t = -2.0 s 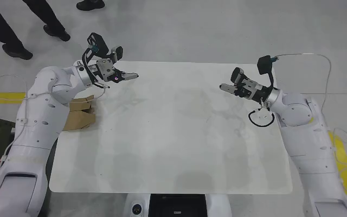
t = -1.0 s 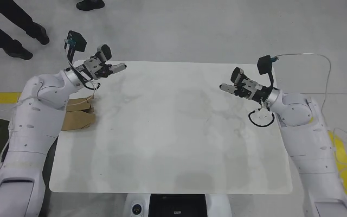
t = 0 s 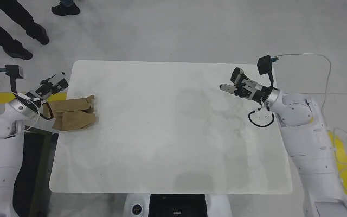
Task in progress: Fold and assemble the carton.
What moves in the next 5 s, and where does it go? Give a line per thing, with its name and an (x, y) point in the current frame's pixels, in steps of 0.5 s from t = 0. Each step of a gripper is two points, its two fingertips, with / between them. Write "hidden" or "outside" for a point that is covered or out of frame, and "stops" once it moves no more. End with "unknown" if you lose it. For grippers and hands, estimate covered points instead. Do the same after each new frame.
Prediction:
brown cardboard carton: (72, 113) (72, 113) (72, 113) (72, 113) (72, 113) (69, 97) (88, 84) (123, 87) (151, 100) (167, 110) (169, 112)
robot's left gripper: (63, 79)/(62, 74) (39, 92)/(26, 78) (24, 111)/(12, 93) (45, 123)/(38, 105) (54, 115)/(49, 105) (45, 91)/(45, 91) (63, 57)/(63, 57) (110, 58)/(110, 58) (150, 72)/(150, 72) (176, 84)/(176, 84) (176, 84)/(176, 84)

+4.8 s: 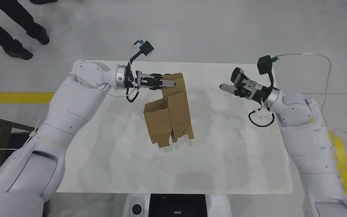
brown cardboard carton: (170, 111) (168, 114) (177, 115) (182, 115) (183, 110) (186, 96) (192, 77) (195, 70) (195, 71) (192, 91) (192, 112)
robot's left gripper: (176, 84)/(176, 84) (174, 86)/(174, 86) (186, 89)/(186, 89) (191, 87)/(191, 87) (191, 84)/(193, 85) (179, 70)/(180, 75) (173, 75)/(173, 79) (175, 80)/(175, 82) (175, 82)/(175, 82) (172, 96)/(172, 96) (173, 113)/(173, 113)
robot's right gripper: (221, 88)/(230, 72) (219, 90)/(224, 80) (203, 104)/(200, 96) (191, 110)/(189, 103) (187, 106)/(187, 106) (193, 88)/(193, 88) (203, 66)/(203, 67) (204, 63)/(204, 64) (206, 64)/(203, 67) (221, 77)/(212, 81) (226, 100)/(217, 102)

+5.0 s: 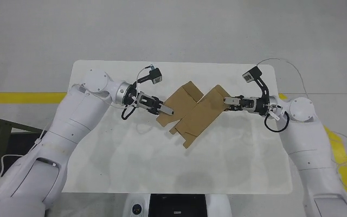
brown cardboard carton: (192, 112) (192, 113) (192, 109) (194, 86) (194, 79) (194, 79) (193, 78) (192, 78) stops
robot's left gripper: (173, 113)/(173, 113) (174, 118)/(174, 118) (169, 112)/(170, 108) (168, 96)/(165, 92) (165, 85)/(162, 82) (166, 81)/(163, 77) (166, 74)/(162, 69) (166, 70)/(160, 61) (168, 70)/(165, 64) (168, 74)/(167, 69) (168, 73)/(168, 73)
robot's right gripper: (226, 100)/(217, 102) (214, 111)/(210, 112) (212, 108)/(212, 108) (211, 88)/(211, 88) (212, 83)/(212, 83) (212, 82)/(212, 82) (209, 82)/(209, 82) (208, 80)/(208, 80) (208, 81)/(208, 81) stops

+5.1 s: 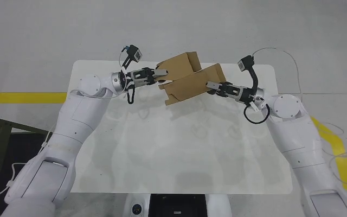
brown cardboard carton: (190, 78) (179, 84) (182, 92) (185, 96) (185, 95) (189, 97) (191, 97) (192, 95) stops
robot's left gripper: (168, 72)/(168, 72) (167, 78)/(167, 78) (173, 87)/(173, 87) (177, 92)/(177, 92) (176, 90)/(176, 90) (176, 92)/(176, 92) (178, 94)/(178, 94) (175, 89)/(173, 85) (176, 86)/(168, 79) (182, 88)/(174, 82) (182, 85)/(174, 79)
robot's right gripper: (206, 83)/(206, 84) (224, 82)/(220, 83) (210, 93)/(199, 92) (201, 88)/(198, 89) (195, 91)/(193, 92) (191, 92)/(189, 93) (190, 93)/(190, 93) (190, 90)/(190, 90) (188, 89)/(188, 89) stops

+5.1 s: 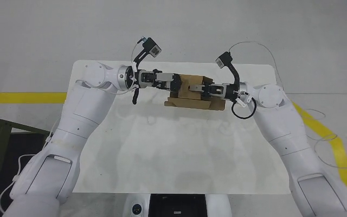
brown cardboard carton: (192, 93) (192, 94) (190, 99) (191, 96) (195, 86) (197, 79) (196, 75) (196, 74) (201, 82) (201, 90) (194, 92)
robot's left gripper: (180, 84)/(172, 77) (174, 84)/(167, 77) (175, 82)/(167, 75) (174, 82)/(166, 74) (176, 87)/(169, 79) (180, 90)/(173, 83) (181, 93)/(174, 86) (180, 92)/(173, 85) (173, 88)/(166, 81) (159, 88)/(158, 82) (159, 94)/(163, 87)
robot's right gripper: (189, 87)/(189, 87) (190, 89)/(190, 89) (185, 97)/(185, 97) (187, 92)/(187, 92) (193, 80)/(193, 80) (195, 73)/(195, 73) (191, 74)/(191, 74) (190, 76)/(190, 76) (200, 78)/(200, 78) (201, 87)/(201, 87) (194, 90)/(194, 90)

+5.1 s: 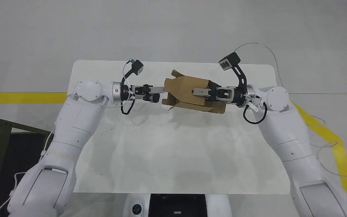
brown cardboard carton: (192, 93) (188, 93) (185, 94) (186, 91) (187, 89) (188, 88) (186, 89) (183, 91) (188, 87) (193, 84) (197, 81)
robot's left gripper: (159, 96)/(164, 89) (164, 96)/(169, 91) (165, 94)/(170, 89) (166, 94)/(170, 89) (164, 95)/(168, 91) (163, 96)/(167, 91) (164, 96)/(168, 92) (164, 95)/(168, 91) (166, 96)/(171, 92) (166, 95)/(172, 91) (161, 98)/(169, 96)
robot's right gripper: (192, 91)/(192, 91) (186, 92)/(186, 92) (184, 94)/(184, 94) (184, 93)/(184, 93) (190, 81)/(190, 81) (188, 84)/(188, 85) (184, 90)/(184, 90) (182, 90)/(182, 91) (184, 88)/(184, 88) (186, 88)/(186, 88) (197, 79)/(197, 79)

